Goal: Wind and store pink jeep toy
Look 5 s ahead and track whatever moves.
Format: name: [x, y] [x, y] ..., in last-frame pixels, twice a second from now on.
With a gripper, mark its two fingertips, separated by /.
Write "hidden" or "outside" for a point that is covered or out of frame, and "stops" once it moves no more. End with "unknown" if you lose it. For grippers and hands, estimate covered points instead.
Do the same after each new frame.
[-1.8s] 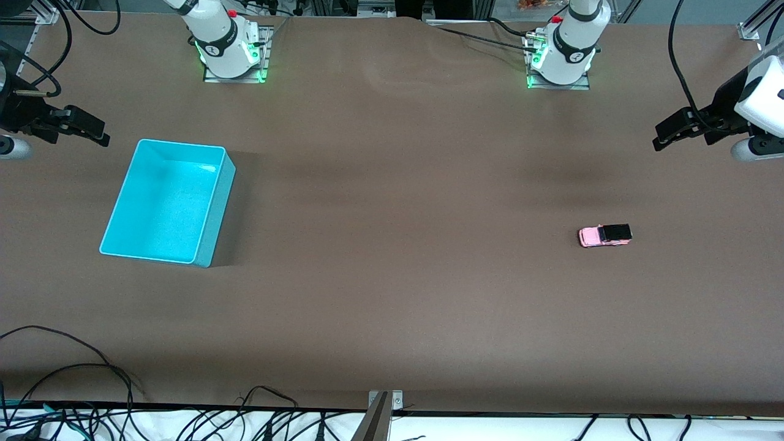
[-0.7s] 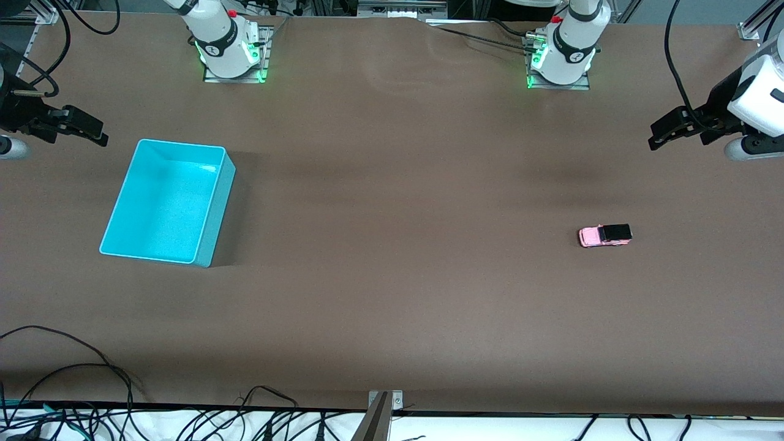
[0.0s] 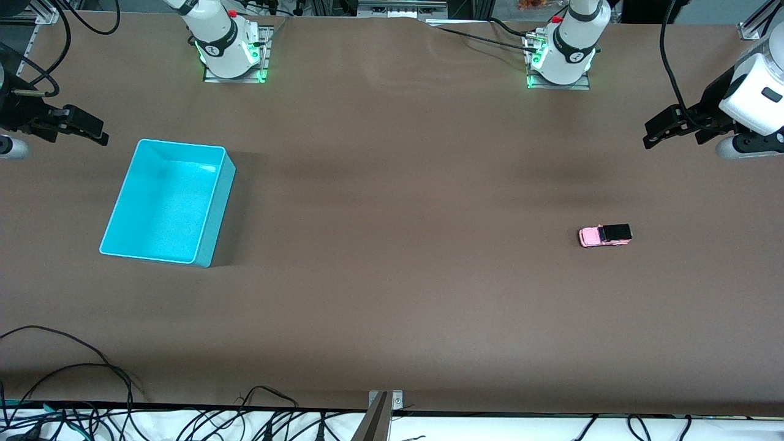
robot's left gripper: [647, 143]/[695, 139] [642, 140]/[689, 137] [642, 140]/[689, 137] [638, 139]/[687, 147] [655, 150]/[695, 179] [660, 165]/[686, 203] [657, 186]/[670, 224] [649, 200]/[660, 235] [647, 201]/[657, 235] [627, 207]/[636, 239] [618, 216]/[626, 247]

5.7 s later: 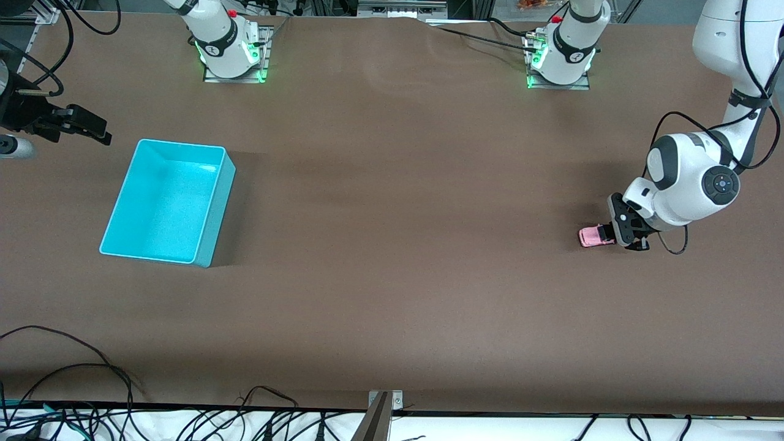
pink toy jeep: [605, 235] [604, 234] [604, 234] [625, 234] [668, 234] [676, 233] [663, 232] [621, 233] [551, 234] [464, 235] [369, 236]
robot's left gripper: [613, 224]/[617, 240] [612, 225]/[614, 241] [612, 225]/[614, 241] [635, 226]/[637, 241] [678, 226]/[681, 241] [679, 222]/[682, 241] [685, 210]/[689, 242] [687, 197]/[698, 231] [682, 183]/[701, 218] [688, 164]/[714, 199] [663, 155]/[701, 184]

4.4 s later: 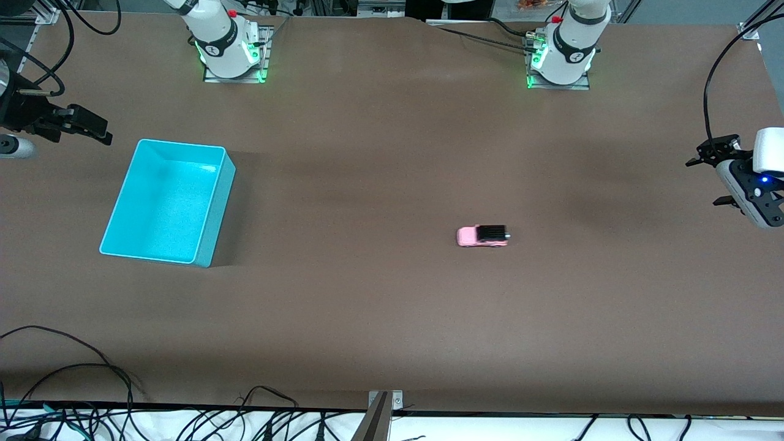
pink toy jeep: [483, 235] [387, 236] [296, 236] [255, 236] [239, 236] stops
robot's left gripper: [690, 164]/[715, 199] [666, 159]/[700, 190] [665, 153]/[710, 174] [662, 154]/[707, 167] [660, 154]/[705, 167] [655, 152]/[701, 162] [643, 151]/[689, 161] stops
robot's right gripper: [61, 138]/[107, 140] [61, 138]/[107, 140] [61, 138]/[107, 140] [61, 138]/[107, 140] [69, 141]/[115, 141] [119, 175]/[160, 156] [168, 218]/[189, 185] [209, 243]/[215, 208] [227, 248]/[232, 216] [239, 249]/[244, 219] [244, 244]/[247, 227]

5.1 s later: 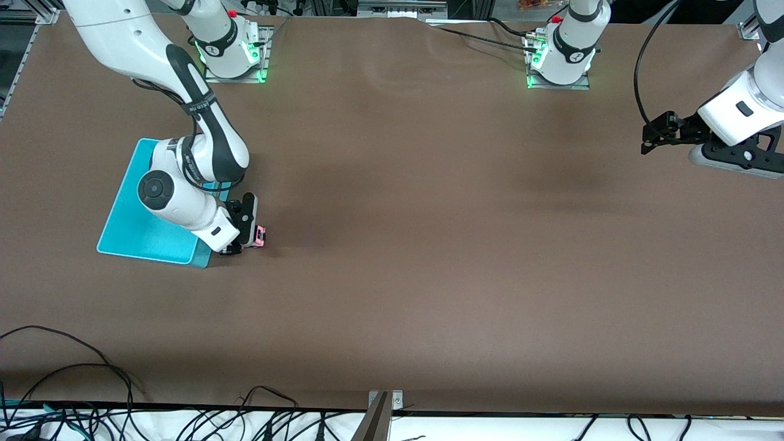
pink toy jeep: [241, 235] [223, 219] [167, 183] [162, 176] [173, 180] [177, 180] stops
robot's right gripper: [244, 244]/[247, 228] [223, 229]/[225, 210] [165, 192]/[169, 172] [163, 186]/[167, 168] [174, 189]/[178, 173] [180, 188]/[184, 172] [178, 196]/[185, 166] [159, 207]/[174, 176] [124, 197]/[154, 170] [86, 169]/[127, 158] [42, 150]/[91, 147]

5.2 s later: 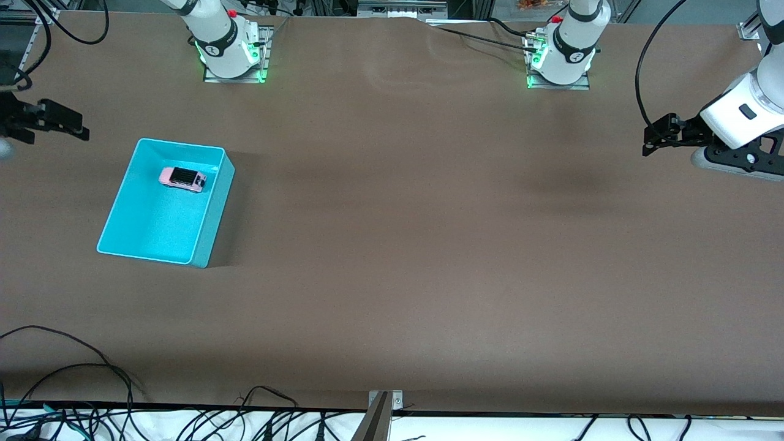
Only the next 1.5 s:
robot's right gripper: [35, 138]/[85, 134] [24, 116]/[75, 112] stops

